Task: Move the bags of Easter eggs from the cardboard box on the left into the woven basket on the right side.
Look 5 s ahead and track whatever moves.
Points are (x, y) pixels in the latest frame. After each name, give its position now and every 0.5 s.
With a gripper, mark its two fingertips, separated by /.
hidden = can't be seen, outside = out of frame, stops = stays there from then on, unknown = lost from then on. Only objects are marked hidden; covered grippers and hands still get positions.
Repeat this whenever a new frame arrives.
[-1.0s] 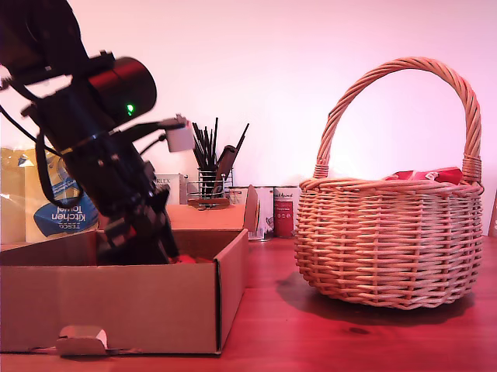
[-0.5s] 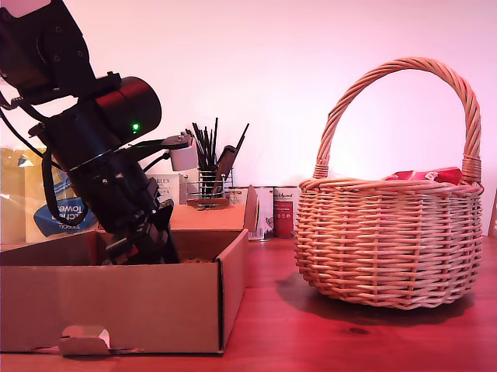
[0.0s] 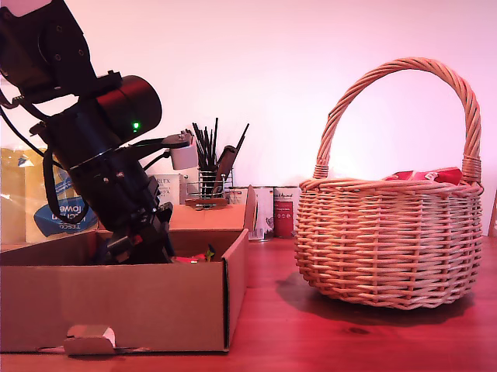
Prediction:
blue and green Easter egg bag: (151, 282) (142, 268) (213, 188) (304, 92) (359, 103) (389, 131) (396, 143) (402, 156) stops
black robot gripper: (174, 295)/(182, 288) (167, 280)/(175, 274) (240, 191)/(247, 183) (332, 83)/(339, 73) (391, 90)/(397, 81) (412, 109)/(419, 101) (388, 102)/(397, 93) (364, 94)/(376, 86) (255, 75)/(265, 68) (125, 52)/(132, 48) outside

